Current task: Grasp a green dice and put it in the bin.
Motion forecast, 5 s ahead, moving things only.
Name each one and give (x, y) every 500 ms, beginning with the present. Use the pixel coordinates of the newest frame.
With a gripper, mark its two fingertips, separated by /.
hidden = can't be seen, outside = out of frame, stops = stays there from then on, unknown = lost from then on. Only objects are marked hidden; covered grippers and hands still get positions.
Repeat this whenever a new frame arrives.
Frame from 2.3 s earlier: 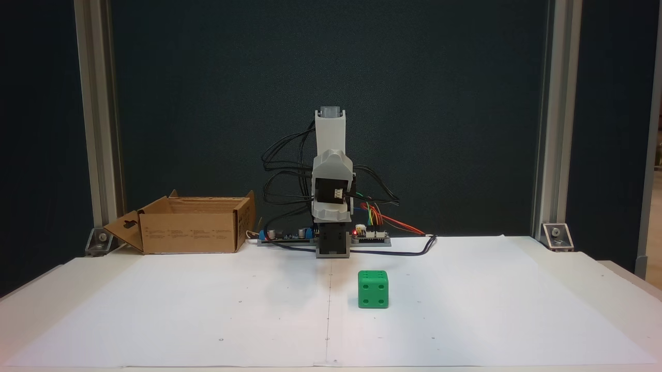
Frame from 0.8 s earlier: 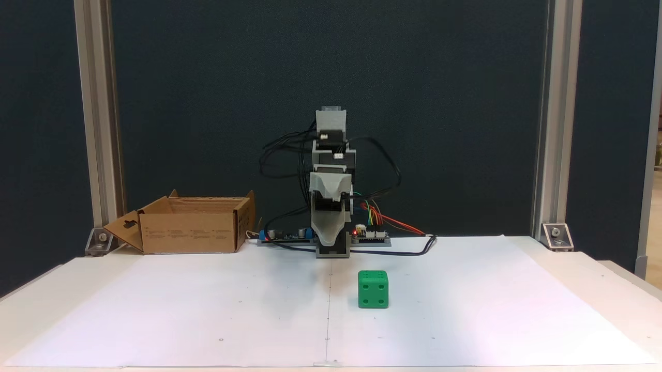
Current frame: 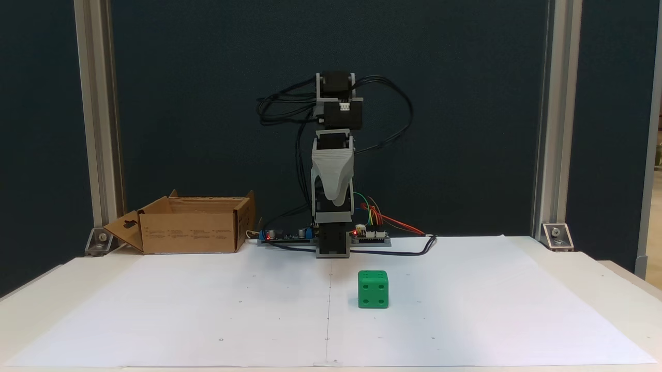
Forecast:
gripper: (332, 208)/(339, 207) (361, 223)/(366, 216) (369, 231)/(374, 225) (376, 236)/(379, 229) (374, 251)/(378, 240) (369, 266)/(375, 253) (370, 281)/(375, 267) (372, 290)/(375, 273) (372, 300)/(375, 281) (370, 306)/(373, 286) (365, 308)/(369, 289)

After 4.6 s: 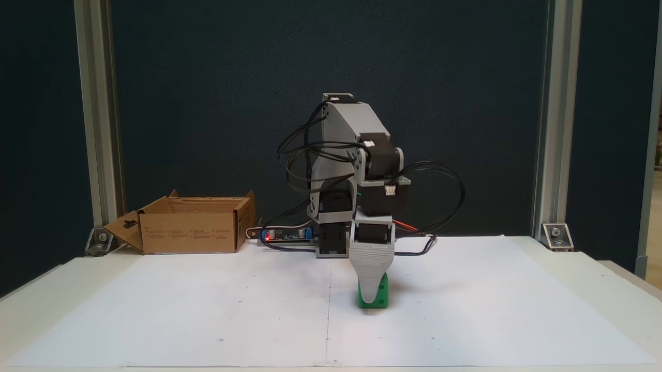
green dice: (373, 289) (373, 289) (373, 289) (373, 289) (370, 282) (296, 221) (221, 160) (202, 172) (197, 199) hidden hidden
gripper: (368, 308)/(372, 288) (364, 308)/(369, 290) (365, 313)/(369, 294) (366, 313)/(370, 298) (365, 307)/(368, 297) (330, 193)/(338, 192) (203, 171)/(222, 174) (186, 174)/(202, 178) (182, 203)/(198, 205) (146, 165)/(180, 179) (201, 135)/(235, 161)

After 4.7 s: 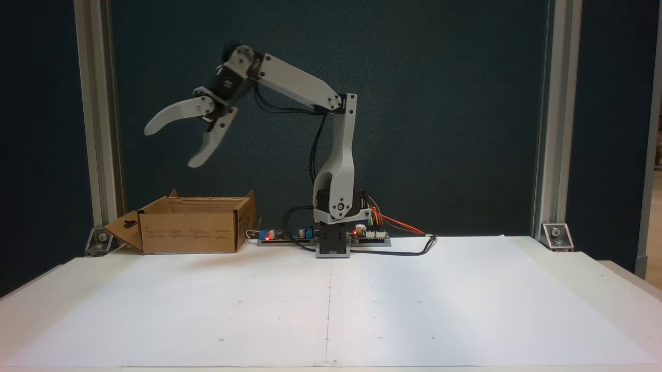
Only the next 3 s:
gripper: (138, 134)/(176, 157) (277, 156)/(296, 182) (301, 214)/(313, 240) (305, 196)/(314, 234) (312, 146)/(318, 189) (320, 148)/(326, 190) (319, 146)/(325, 189)

